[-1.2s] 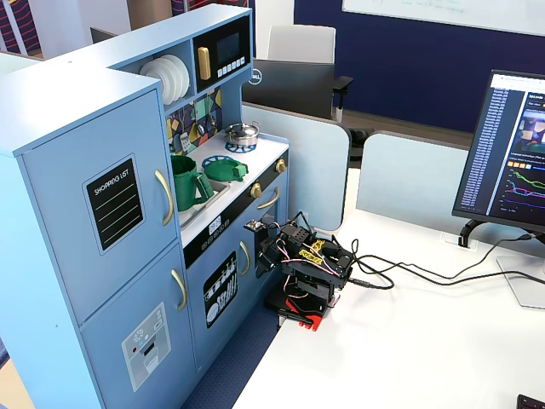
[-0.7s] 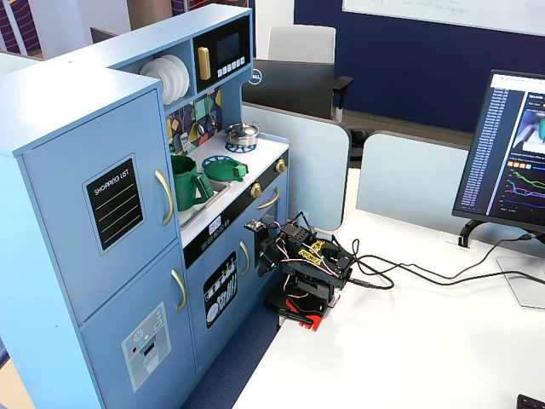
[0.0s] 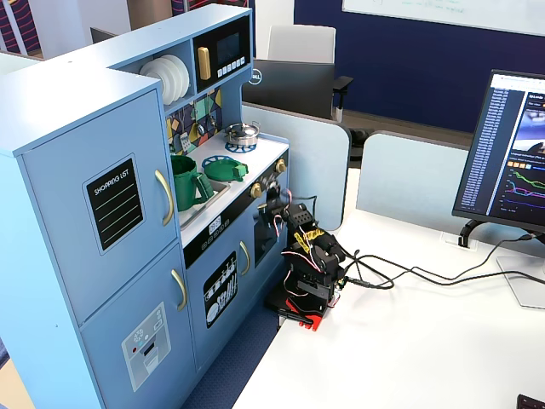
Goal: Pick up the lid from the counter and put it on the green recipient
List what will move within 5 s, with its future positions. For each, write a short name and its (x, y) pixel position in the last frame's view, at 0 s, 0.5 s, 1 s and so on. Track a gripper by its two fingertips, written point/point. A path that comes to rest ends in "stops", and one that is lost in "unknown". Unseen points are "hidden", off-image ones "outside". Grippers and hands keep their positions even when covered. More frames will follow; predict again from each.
green lid: (225, 170) (225, 170) (225, 170) (225, 170) (221, 160) (206, 159) (191, 158) (187, 159) (185, 161) stops
black robot gripper: (255, 228)/(258, 226) (235, 176)/(246, 174) (228, 172)/(244, 168) (228, 171)/(239, 168) (227, 160)/(235, 158) (213, 159)/(221, 155) (198, 157)/(206, 152) (193, 158)/(202, 153) (191, 160)/(201, 154) (189, 162)/(199, 155) (204, 186)/(213, 178)

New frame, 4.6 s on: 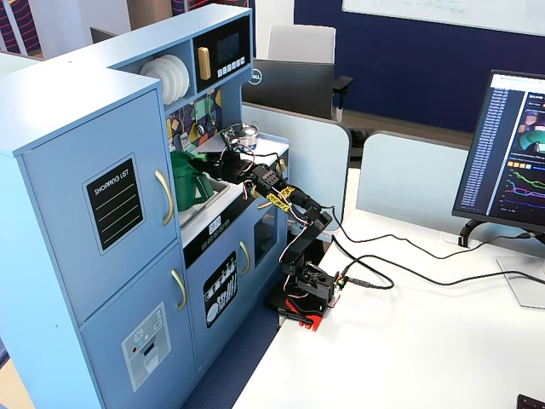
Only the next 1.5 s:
black robot gripper: (189, 162)/(201, 153) (207, 192)/(216, 185) (229, 228)/(234, 223) (257, 277)/(260, 274)

